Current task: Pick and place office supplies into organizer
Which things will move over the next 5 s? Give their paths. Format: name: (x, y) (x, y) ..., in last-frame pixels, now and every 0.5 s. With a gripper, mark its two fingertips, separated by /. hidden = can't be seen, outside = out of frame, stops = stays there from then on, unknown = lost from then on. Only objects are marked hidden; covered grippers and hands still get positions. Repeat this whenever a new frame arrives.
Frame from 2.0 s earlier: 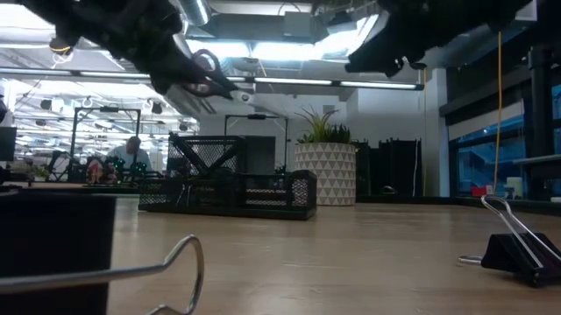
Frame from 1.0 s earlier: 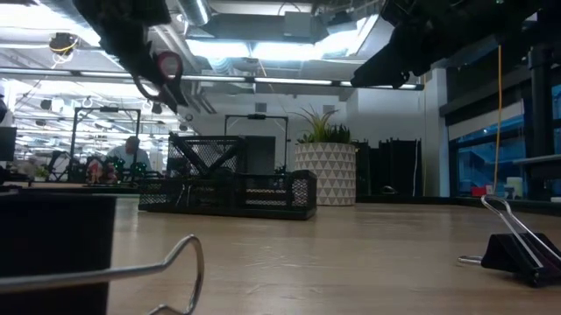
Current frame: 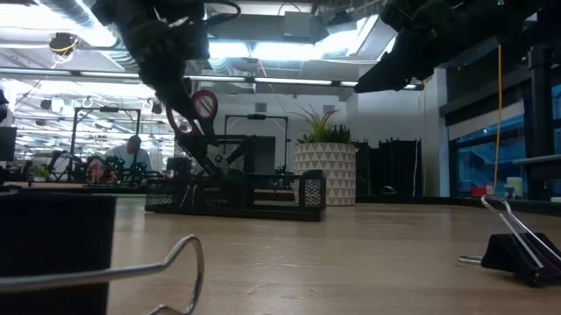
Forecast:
black binder clip: (517, 250) (517, 250) (517, 250) (517, 250) (517, 250) (517, 250) (517, 250) (517, 250) (518, 251) (472, 230) (310, 141)
robot's left gripper: (192, 118)/(190, 113) (177, 98)/(179, 97) (171, 110)/(174, 109) (171, 113)/(174, 113) (169, 80)/(172, 78) (169, 94)/(169, 91) (149, 118)/(146, 115) stops
robot's right gripper: (353, 87)/(349, 93) (354, 88)/(349, 93) (360, 98)/(353, 99) (367, 105)/(360, 107) (386, 74)/(369, 84) (382, 101)/(361, 114) (479, 121)/(443, 157) (472, 175)/(431, 210) (511, 213)/(470, 238) (446, 208)/(443, 210) (284, 138)/(284, 138)

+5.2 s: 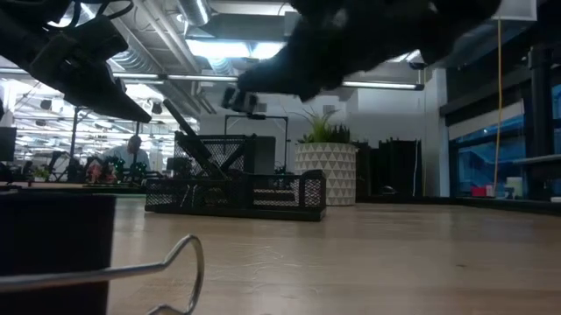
black binder clip: (241, 99) (202, 140) (208, 180) (206, 189) (205, 192) (205, 192) hidden hidden (205, 192) hidden hidden
robot's right gripper: (237, 88)/(237, 88) (198, 124)/(198, 124) (203, 161)/(203, 161) (203, 165)/(204, 163) (199, 139)/(205, 137) (215, 62)/(210, 75) outside/(234, 21) (221, 164)/(185, 173) (201, 253)/(164, 240) (171, 212)/(157, 211) (171, 215)/(160, 214)

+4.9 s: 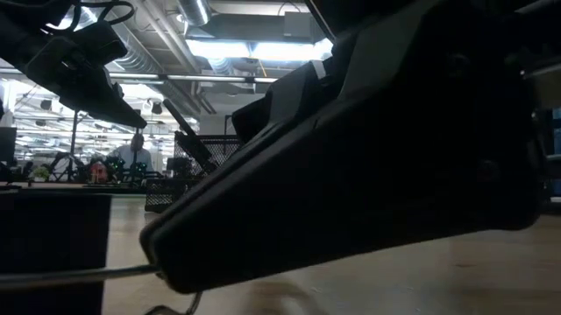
black binder clip: (75, 262) (64, 251) (116, 217) (167, 183) (209, 157) (209, 166) (210, 175) (210, 182) stops
robot's left gripper: (145, 123)/(142, 120) (145, 123)/(142, 120) (145, 123)/(142, 120) (144, 124)/(142, 121) (144, 125)/(141, 122) (144, 125)/(141, 122) (144, 124)/(141, 122) (144, 124)/(141, 122) (147, 120)/(145, 117) (165, 87)/(168, 82) (130, 121)/(138, 122)
robot's right gripper: (170, 214)/(159, 213) (161, 215)/(160, 215) (169, 56)/(169, 57) (215, 129)/(215, 129) (223, 144)/(223, 144) (224, 166)/(224, 166) (224, 167)/(226, 167) (224, 161)/(230, 160) (320, 151)/(316, 153) (359, 118)/(354, 121) (362, 130)/(358, 132)

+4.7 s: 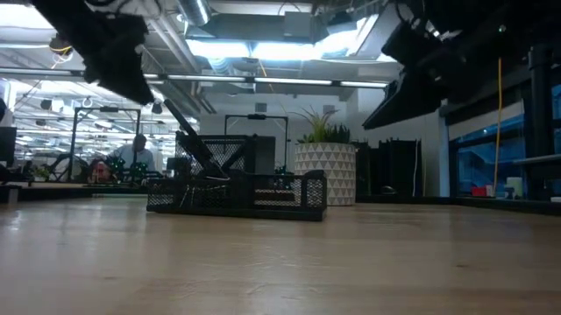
robot's left gripper: (146, 103)/(153, 101) (132, 135)/(141, 137) (136, 166)/(144, 170) (134, 187)/(143, 190) (135, 191)/(143, 193) (130, 193)/(137, 195) (130, 200)/(134, 201) (133, 197)/(133, 197) (137, 192)/(137, 192) stops

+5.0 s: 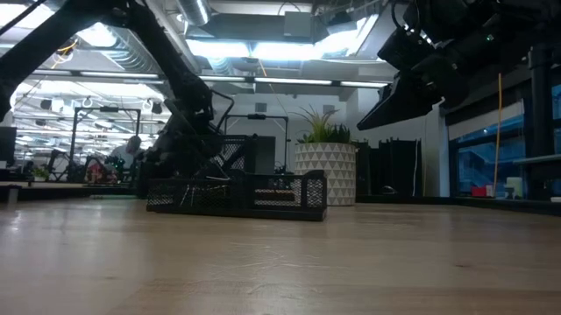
red-handled scissors: (196, 142) (196, 142) (196, 142) (196, 142) (196, 142) (200, 142) (207, 143) (211, 143) (213, 142) stops
black mesh desk organizer: (235, 183) (235, 183) (235, 183) (235, 183) (235, 183) (242, 183) (253, 183) (259, 183) (262, 183) stops
black binder clip: (206, 192) (206, 192) (206, 192) (206, 192) (206, 192) (211, 193) (219, 193) (224, 194) (226, 194) stops
black binder clip: (210, 184) (210, 184) (210, 184) (210, 184) (210, 184) (213, 184) (218, 184) (221, 184) (223, 185) stops
green pen: (121, 197) (121, 197) (121, 197) (119, 197) (109, 198) (111, 200) (124, 203) (130, 204) stops
robot's left gripper: (136, 195)/(138, 196) (135, 185)/(140, 188) (130, 193)/(135, 195) (113, 201)/(113, 201) (107, 202)/(107, 203) (101, 202)/(102, 202) (104, 204)/(105, 204) (132, 209)/(133, 209) (129, 208)/(130, 208) (129, 204)/(133, 205) (126, 207)/(138, 208)
robot's right gripper: (356, 129)/(352, 130) (356, 129)/(352, 130) (357, 130)/(353, 131) (357, 130)/(353, 131) (361, 135)/(357, 136) (375, 150)/(370, 151) stops

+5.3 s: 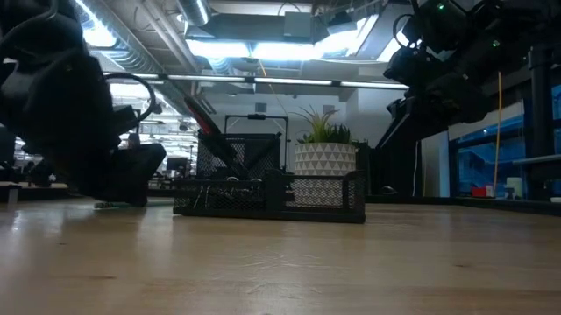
green pen: (133, 204) (133, 204) (135, 205) (135, 205) (131, 203) (142, 171) (159, 122) (186, 104) (213, 87) (227, 83) (221, 99)
robot's left gripper: (126, 209)/(138, 209) (125, 209)/(136, 210) (130, 209)/(135, 210) (132, 208)/(134, 208) (129, 201)/(130, 201) (141, 174)/(142, 174) (153, 121)/(154, 121) (170, 84)/(171, 85) (188, 60)/(187, 61) (180, 53)/(179, 53) (188, 62)/(187, 62)
robot's right gripper: (376, 152)/(371, 152) (376, 152)/(371, 152) (377, 152)/(371, 152) (377, 152)/(371, 152) (375, 150)/(369, 150) (375, 150)/(369, 150) (373, 148)/(367, 148) (373, 148)/(367, 148) (373, 148)/(367, 148) (366, 141)/(361, 141) (358, 131)/(354, 132)

